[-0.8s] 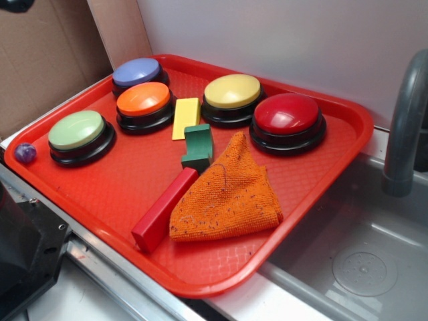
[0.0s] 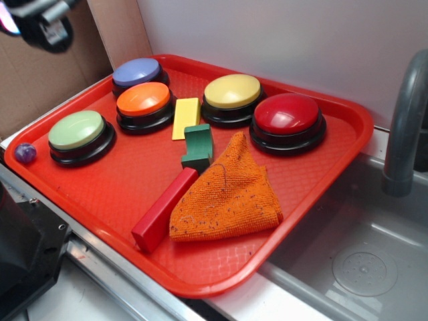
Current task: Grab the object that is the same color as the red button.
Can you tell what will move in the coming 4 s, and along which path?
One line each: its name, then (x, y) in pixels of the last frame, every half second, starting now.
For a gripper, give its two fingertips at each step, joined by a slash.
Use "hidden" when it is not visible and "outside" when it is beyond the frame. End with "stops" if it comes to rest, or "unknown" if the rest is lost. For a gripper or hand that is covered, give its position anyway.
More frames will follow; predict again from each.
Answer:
red rectangular block: (165, 209) (165, 209) (165, 209) (165, 209) (166, 210) (166, 210) (148, 189) (111, 136) (74, 84)
robot's right gripper: (29, 37)/(63, 47) (86, 92)/(127, 104) (125, 137)/(170, 152) (149, 171)/(195, 186) (157, 192)/(203, 209) (159, 196)/(201, 214) (159, 193)/(183, 203) (128, 144)/(150, 151) (88, 71)/(108, 75)

